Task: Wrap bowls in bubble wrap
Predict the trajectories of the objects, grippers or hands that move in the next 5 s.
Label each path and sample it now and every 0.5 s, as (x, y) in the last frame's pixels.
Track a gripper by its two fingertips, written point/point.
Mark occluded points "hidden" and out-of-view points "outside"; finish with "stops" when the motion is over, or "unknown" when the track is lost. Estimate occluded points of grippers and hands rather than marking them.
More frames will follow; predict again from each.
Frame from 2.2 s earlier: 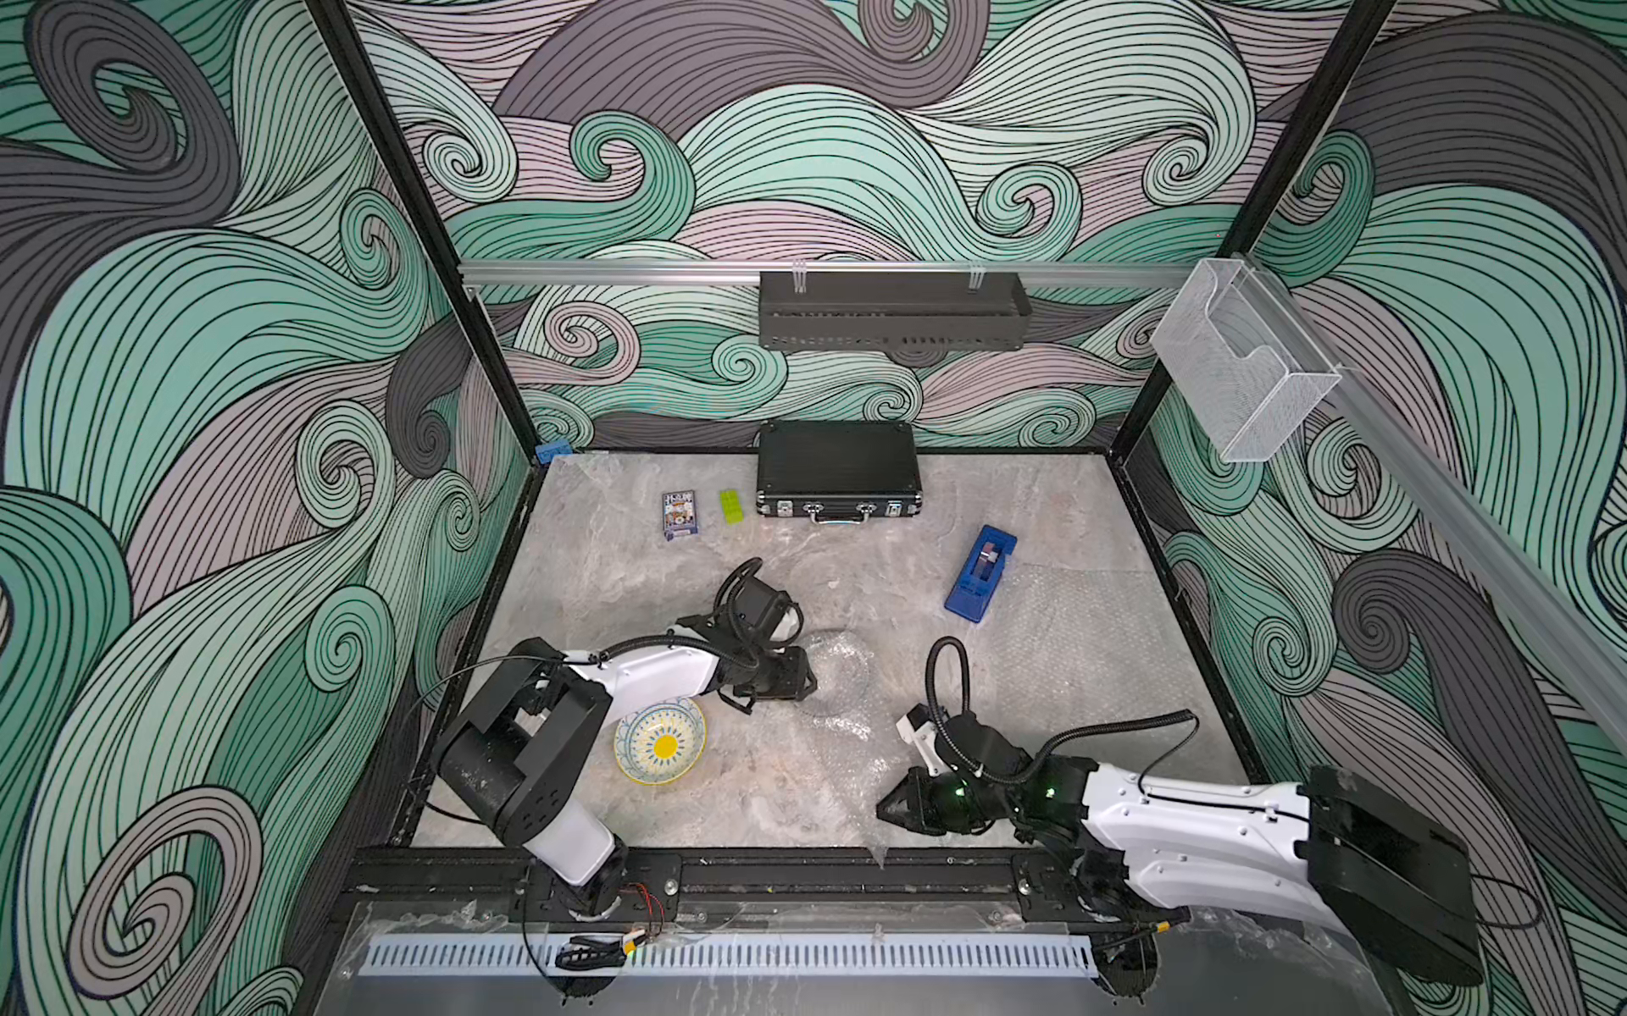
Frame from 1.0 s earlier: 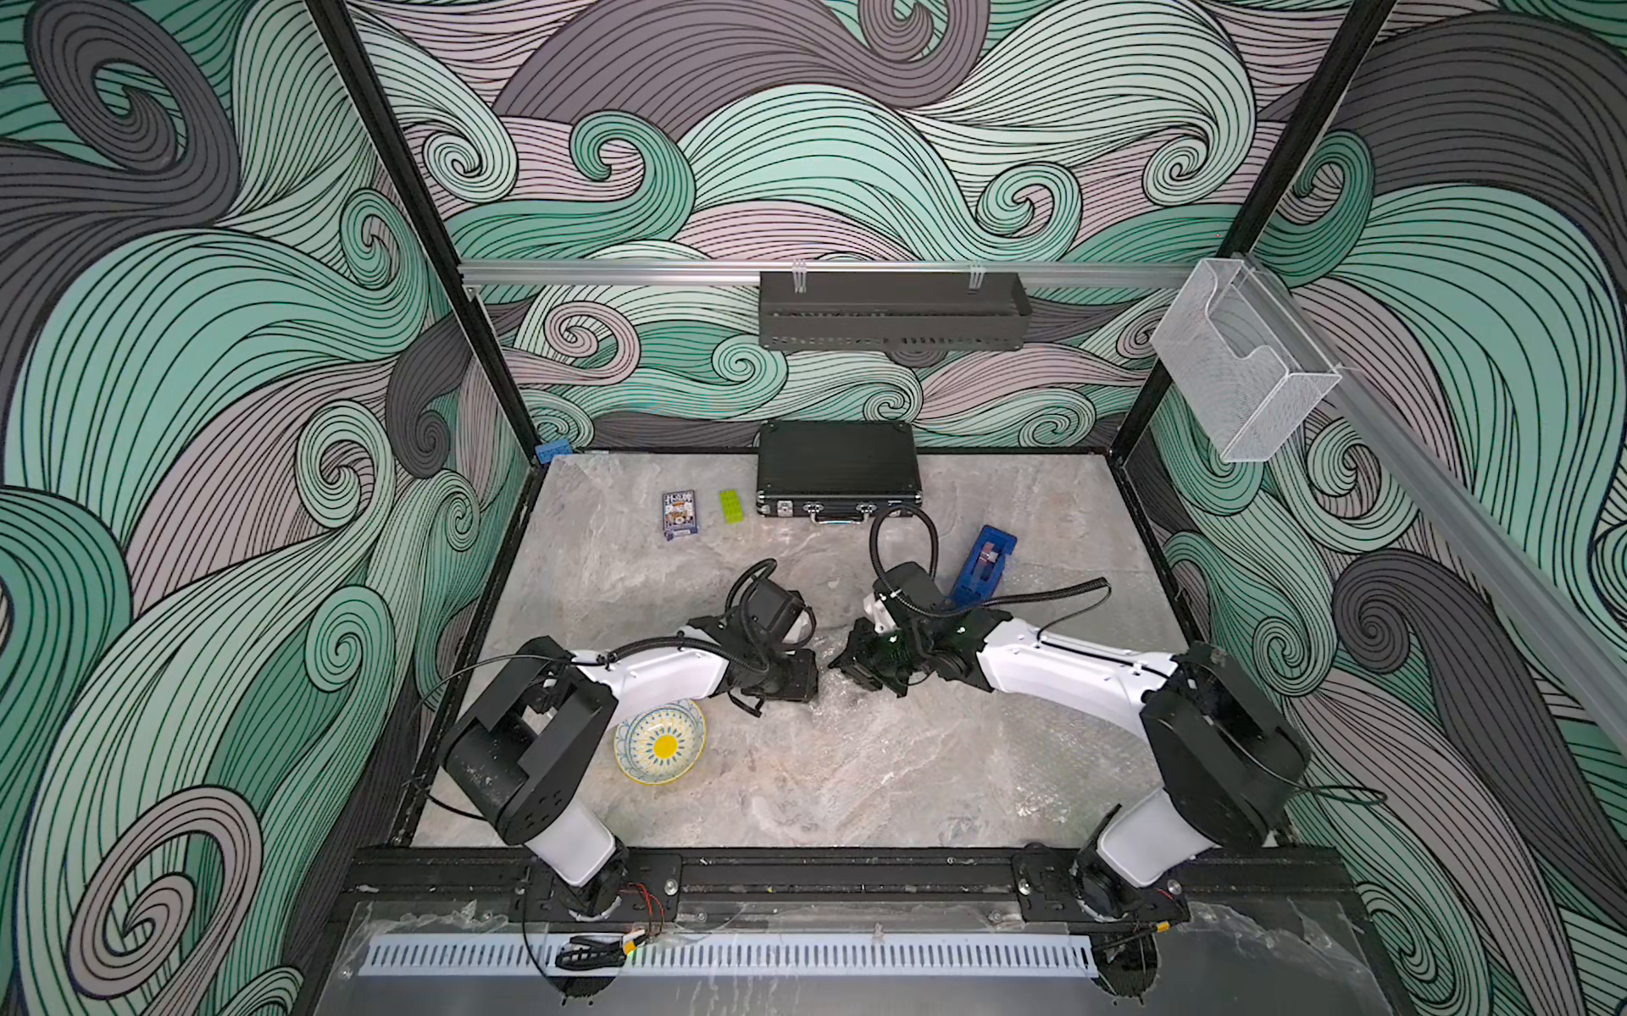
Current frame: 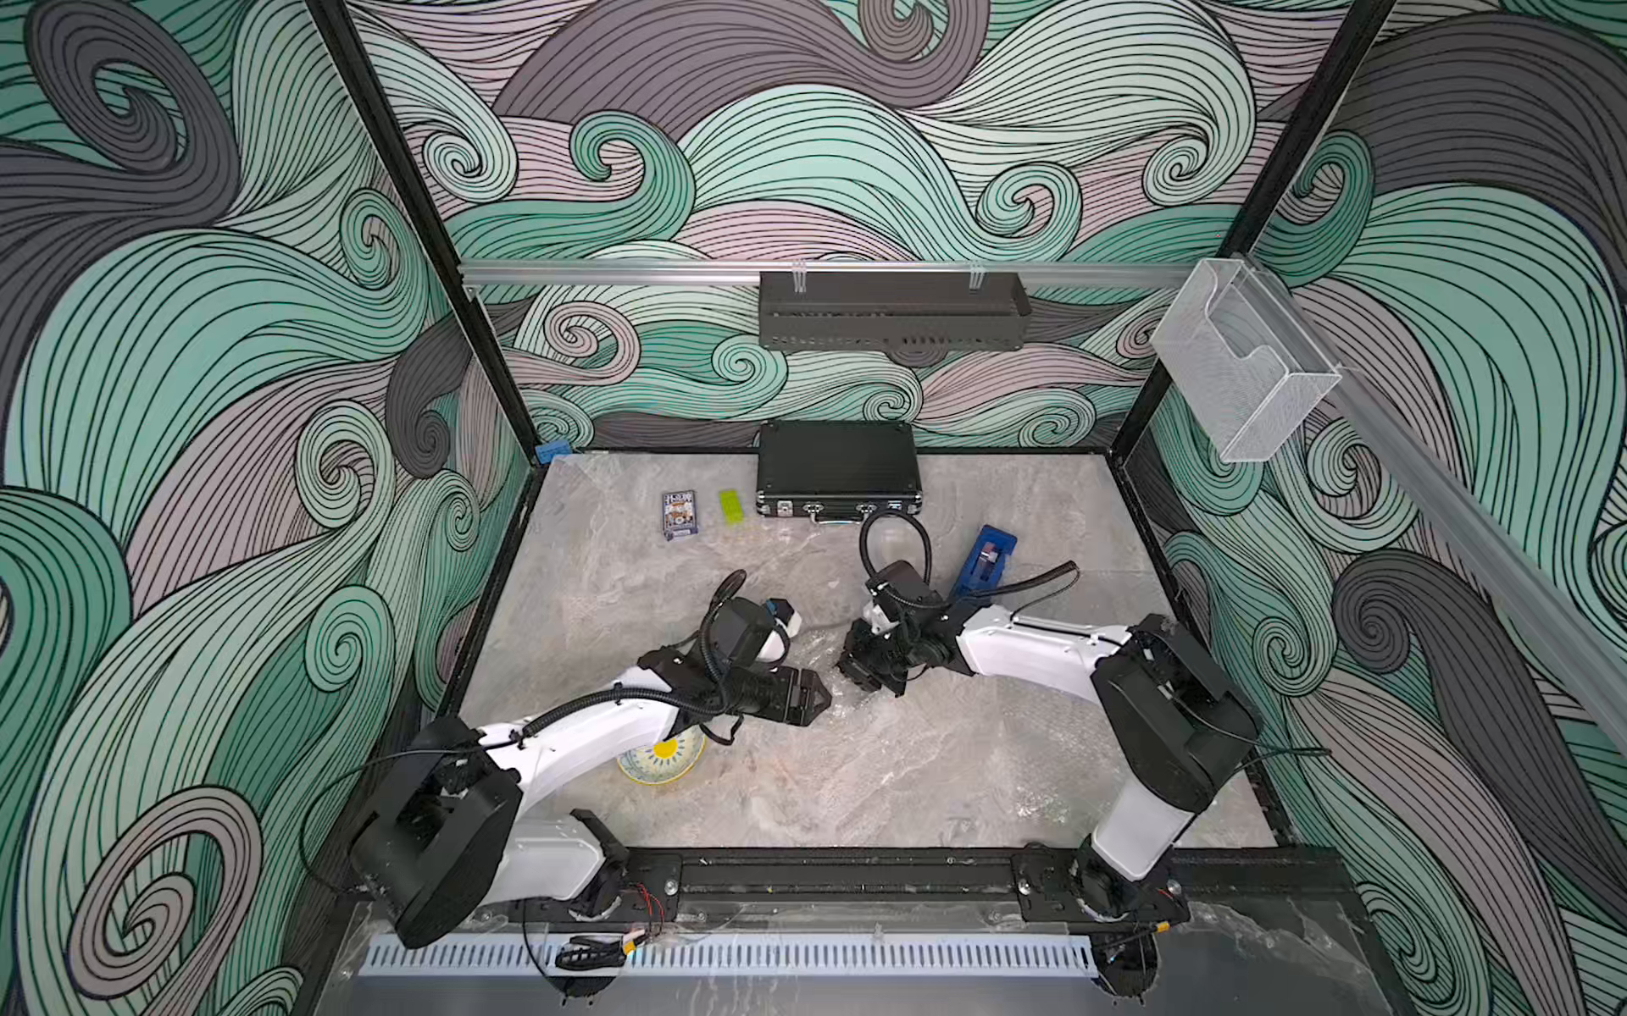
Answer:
robot's left gripper: (784, 693)/(829, 702) (802, 689)/(840, 695) (811, 687)/(836, 690) (811, 687)/(835, 690) (811, 686)/(836, 690) (804, 682)/(841, 687) (786, 649)/(837, 652) (767, 654)/(817, 647) (788, 653)/(816, 649) stops
robot's right gripper: (832, 675)/(835, 677) (830, 675)/(833, 677) (829, 652)/(850, 664) (864, 668)/(865, 669) (840, 656)/(840, 656) (819, 645)/(820, 645) (817, 643)/(818, 643) (819, 649)/(820, 649) (824, 652)/(827, 652) (861, 608)/(879, 609) (956, 562)/(974, 579)

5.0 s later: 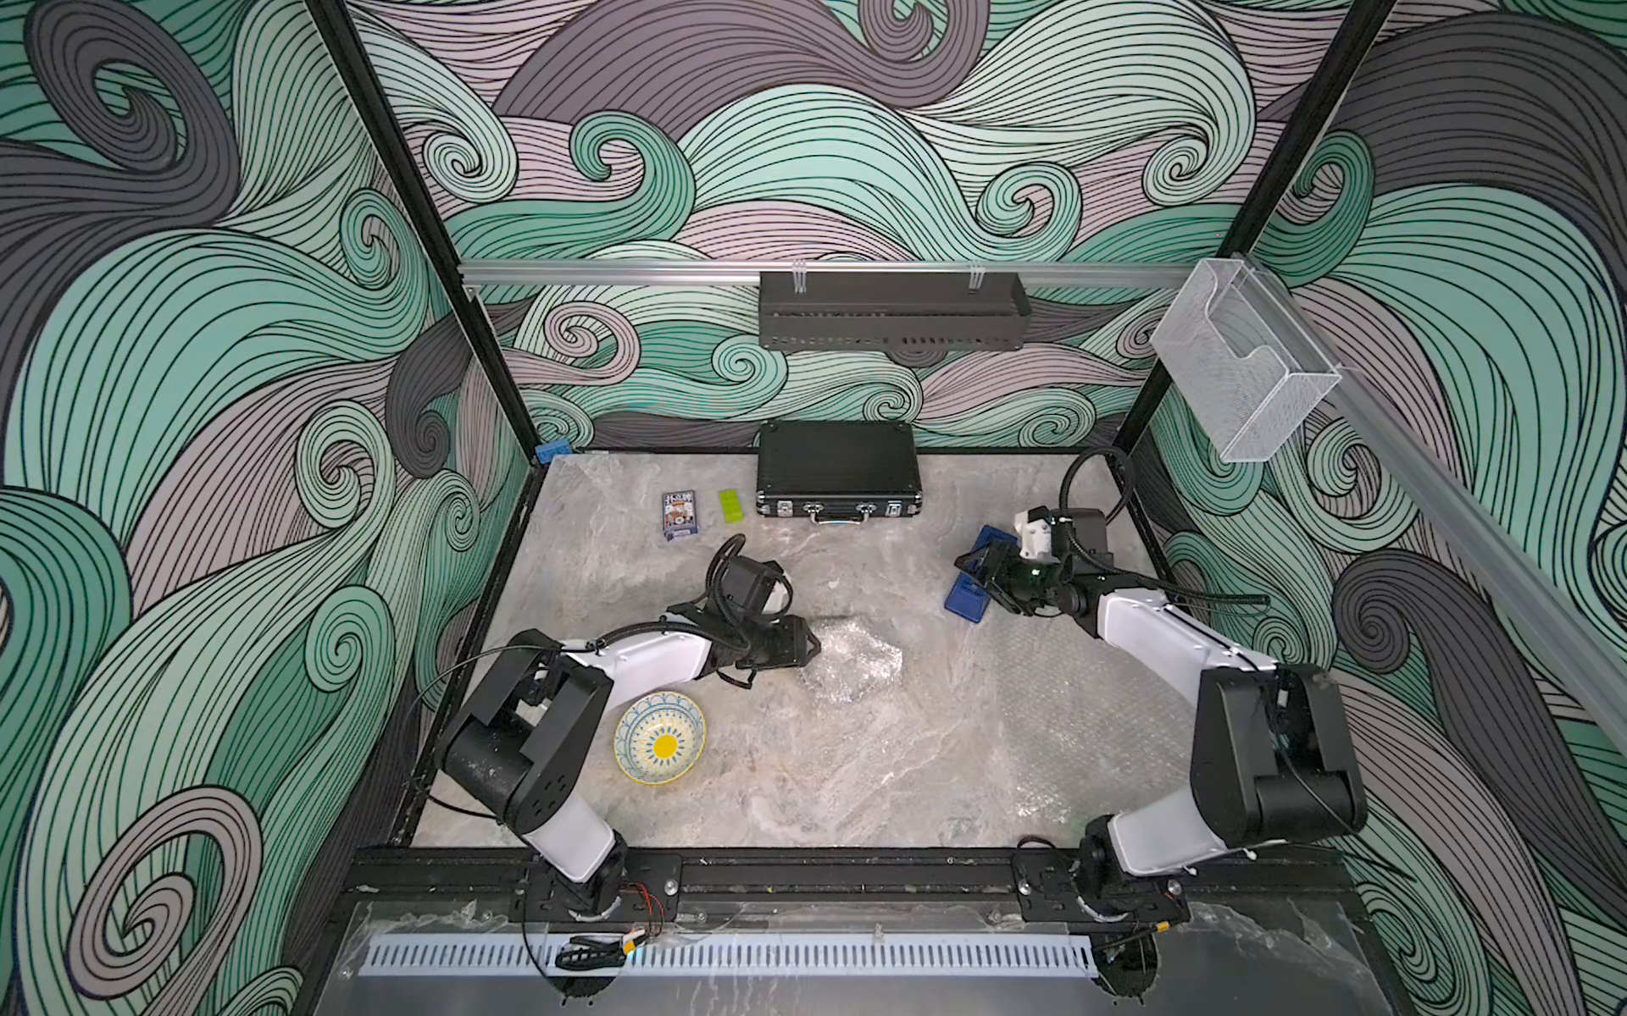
robot's right gripper: (956, 562)/(974, 579) (972, 560)/(988, 580) (966, 564)/(980, 584) (964, 561)/(973, 577) (965, 566)/(970, 576) (975, 565)/(975, 566) (973, 572)/(973, 573) (950, 620)/(950, 621) (957, 652)/(958, 652) (966, 654)/(967, 654) (964, 672)/(965, 672)

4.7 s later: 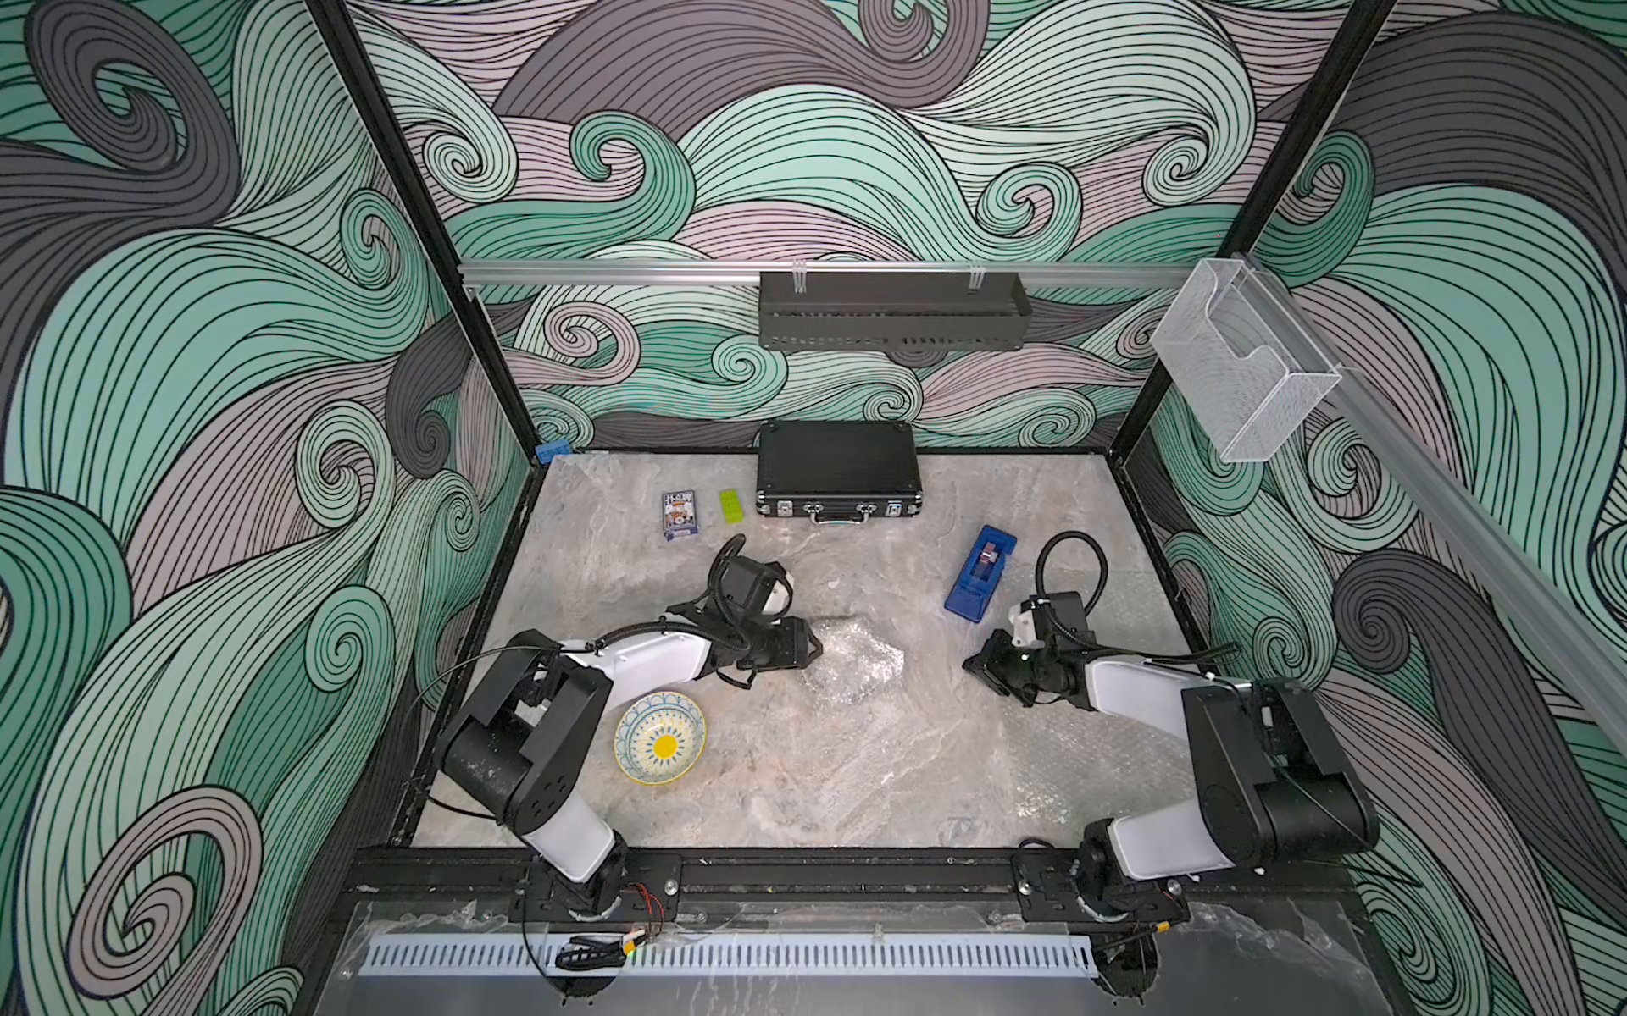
robot's left gripper: (795, 654)/(821, 652) (796, 654)/(821, 652) (796, 654)/(821, 652) (795, 655)/(821, 652) (795, 655)/(821, 653) (795, 655)/(820, 653) (785, 659)/(812, 656) (780, 626)/(809, 631) (807, 611)/(838, 623) (802, 620)/(832, 629) (822, 632)/(837, 635)
robot's right gripper: (966, 667)/(966, 668) (960, 656)/(960, 656) (866, 586)/(866, 586) (819, 610)/(820, 611) (827, 646)/(828, 646) stops

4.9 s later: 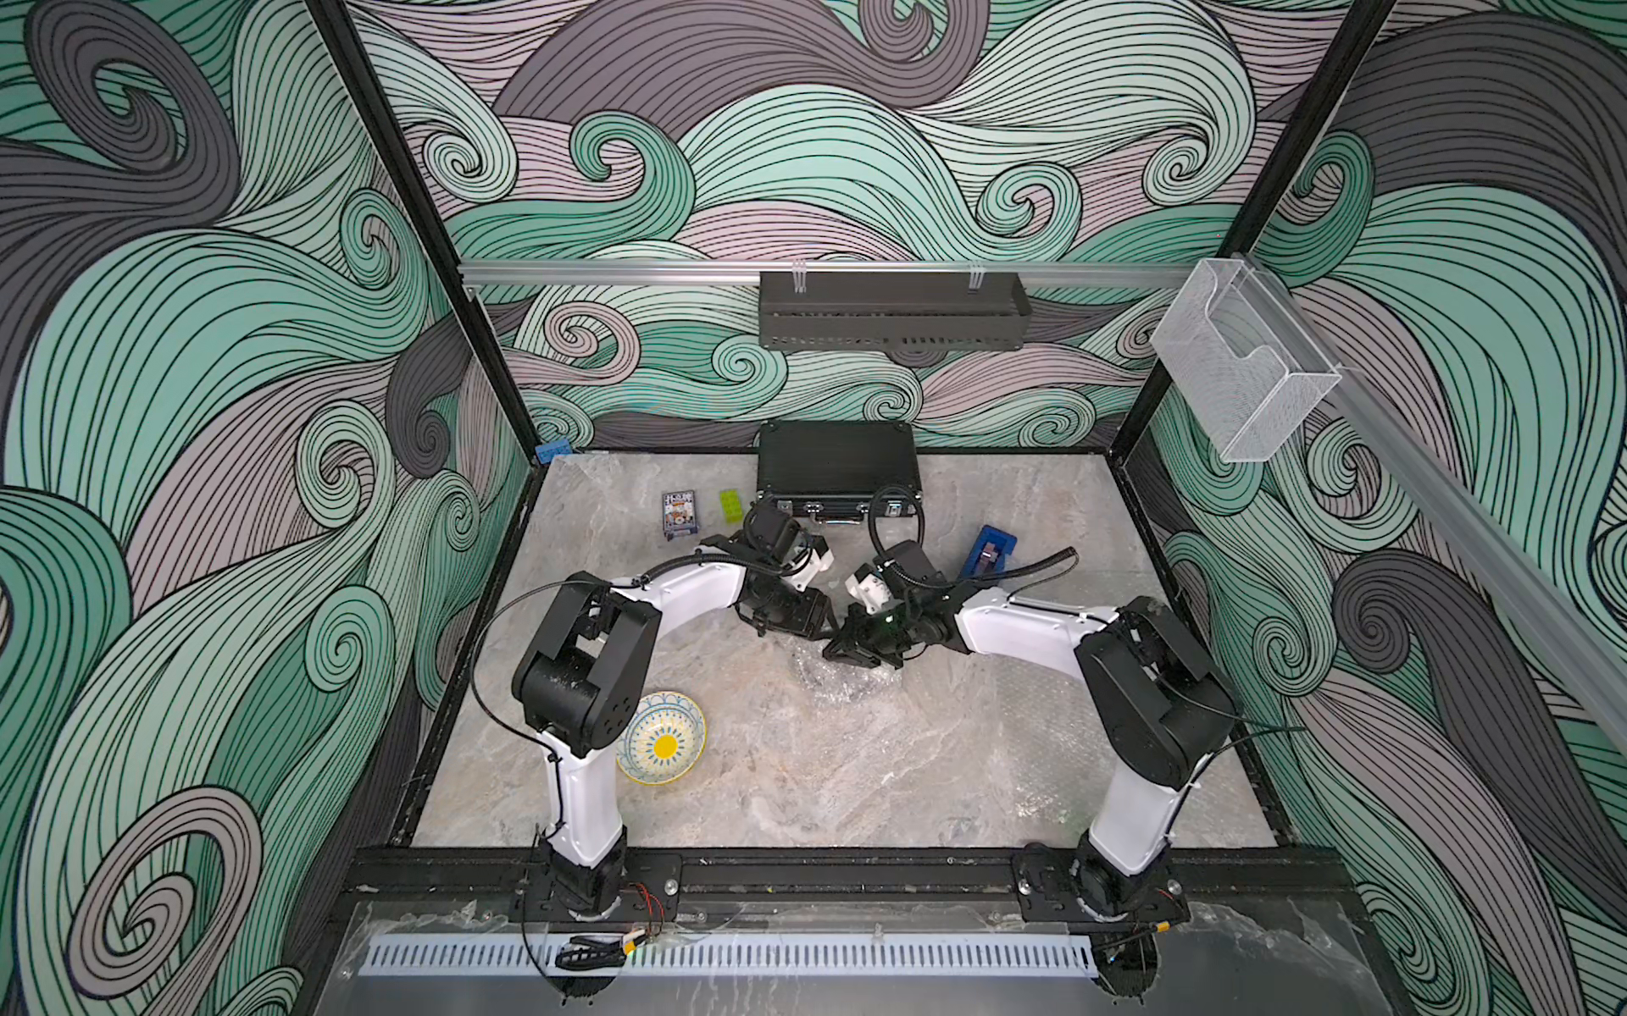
robot's right gripper: (825, 655)/(826, 655) (827, 659)/(827, 659) (829, 659)/(830, 659) (829, 651)/(842, 656) (847, 644)/(864, 650) (849, 646)/(850, 646) (835, 657)/(836, 657) (837, 655)/(837, 655) stops

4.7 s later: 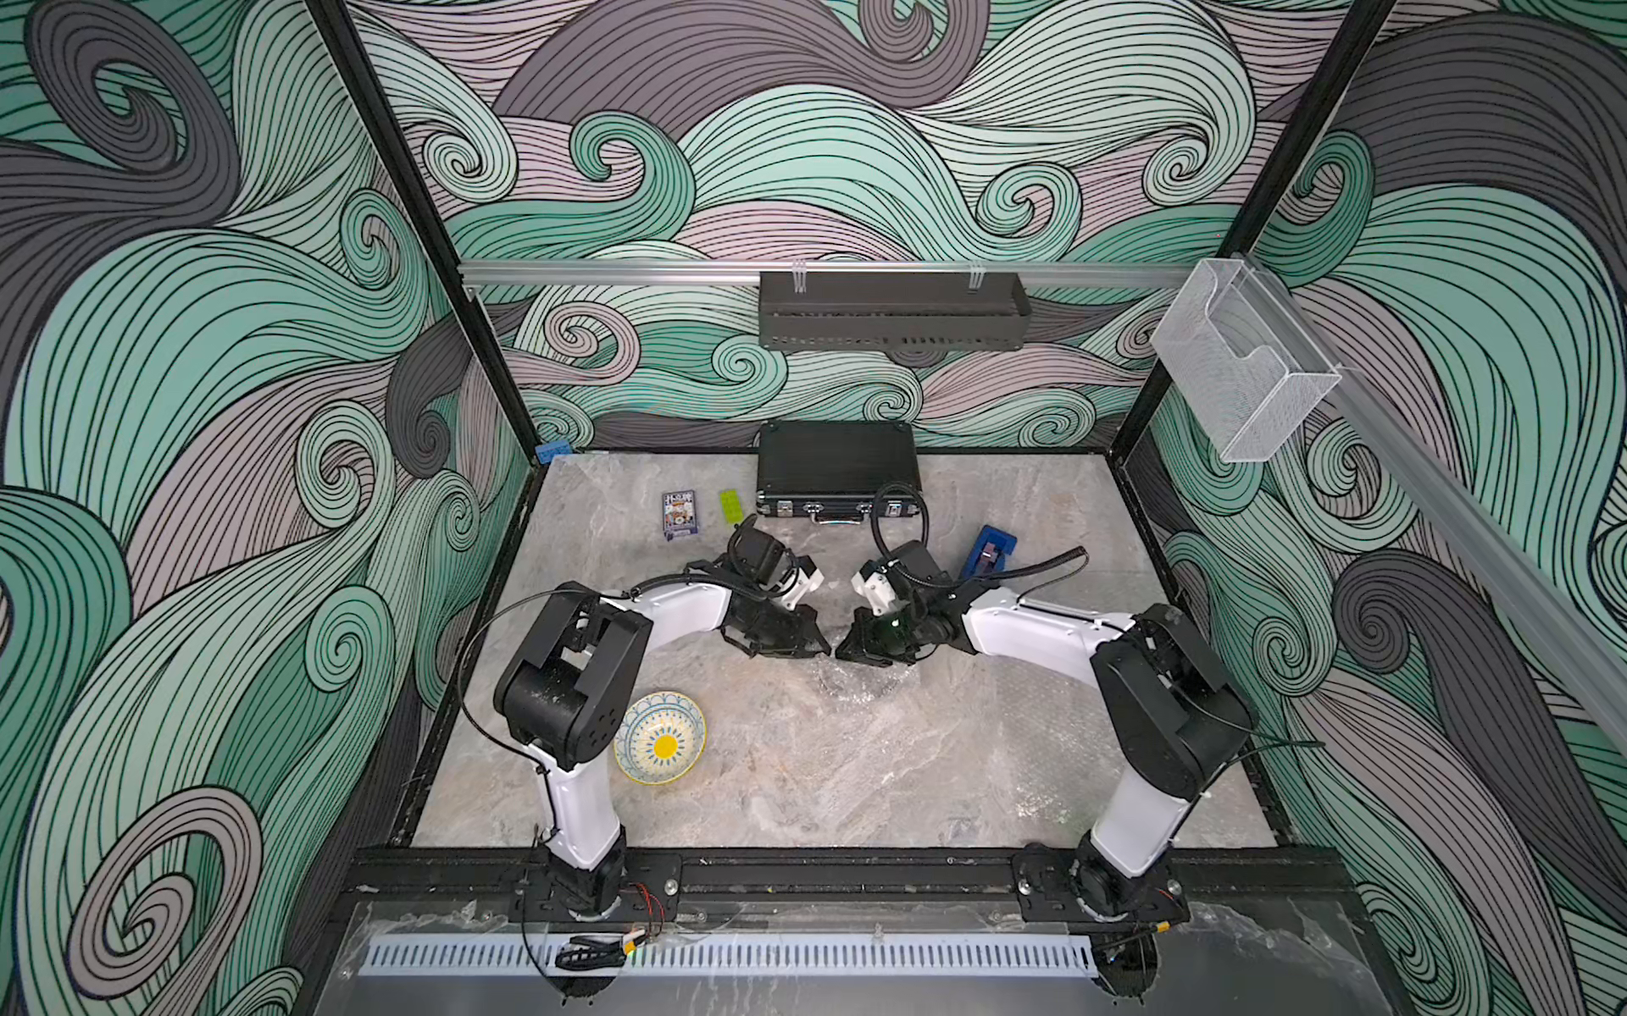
bubble wrap sheet: (857, 668) (857, 664) (858, 658) (864, 621) (852, 587) (839, 553) stops
bubble-wrapped bowl: (857, 668) (857, 664) (858, 658) (864, 621) (852, 587) (839, 553) stops
bubble wrap sheet: (1093, 749) (1093, 749) (1093, 749) (1093, 749) (1093, 749) (1093, 749) (1093, 749) (1057, 755) (1000, 752) (940, 746) (894, 747)
robot's left gripper: (825, 655)/(829, 654) (830, 656)/(833, 656) (827, 651)/(830, 651) (829, 605)/(832, 605) (804, 554)/(806, 553) (783, 558)/(804, 550) (723, 542)/(757, 528) (729, 608)/(762, 594) (717, 603)/(750, 590) (697, 613)/(734, 600) (696, 614)/(732, 600)
robot's right gripper: (839, 655)/(839, 655) (845, 647)/(858, 649) (871, 642)/(889, 644) (896, 655)/(914, 658) (905, 673)/(924, 676) (914, 669)/(935, 673) (999, 667)/(1038, 682) (970, 714)/(1004, 725) (809, 713)/(839, 712) (743, 734)/(770, 728) (812, 706)/(844, 697)

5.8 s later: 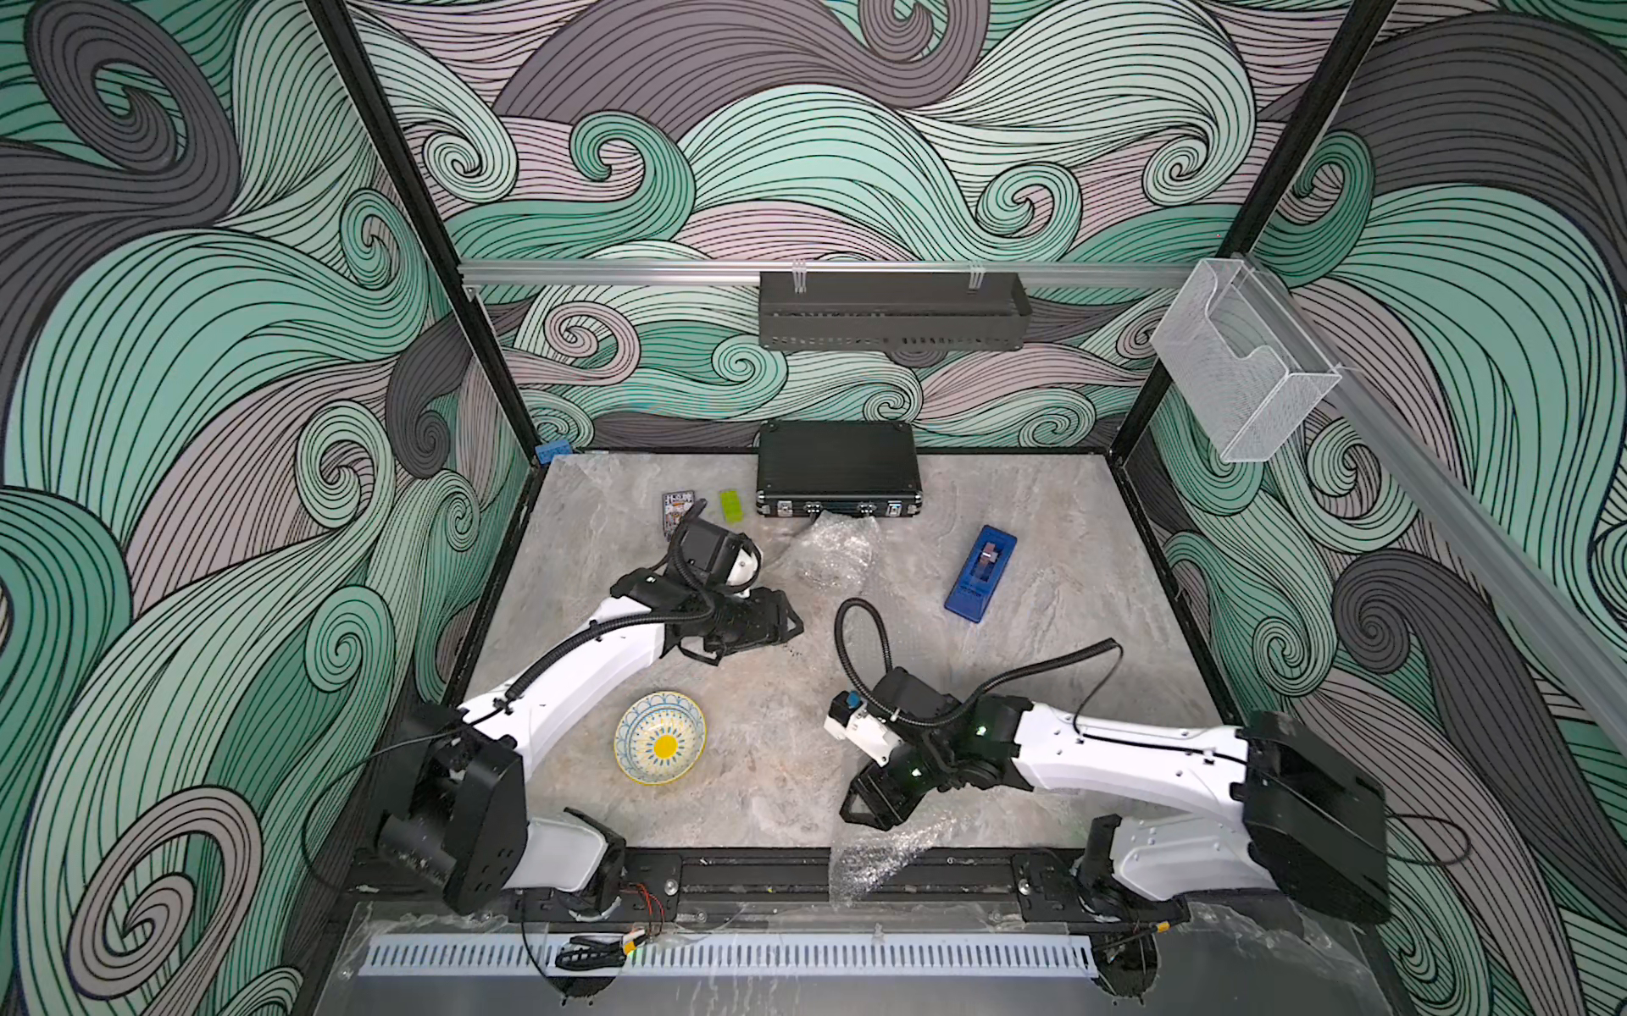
bubble wrap sheet: (908, 792) (910, 792) (912, 792) (939, 798) (899, 780) (882, 725) (875, 663) (862, 686) (859, 688) (854, 678) (841, 660)
robot's left gripper: (765, 637)/(803, 628) (805, 690)/(846, 686) (839, 697)/(841, 696) (807, 689)/(809, 688) (742, 663)/(777, 657) (730, 678)/(774, 669) (767, 697)/(812, 697) (849, 660)/(893, 707) (846, 642)/(863, 689) (833, 623)/(835, 625) (761, 679)/(764, 678)
robot's right gripper: (843, 817)/(862, 795) (837, 827)/(855, 798) (847, 814)/(870, 781) (879, 773)/(919, 741) (795, 683)/(822, 667) (916, 688)/(948, 696) (933, 690)/(972, 702) (949, 652)/(985, 670) (953, 654)/(988, 673) (953, 653)/(988, 671) (927, 682)/(961, 694)

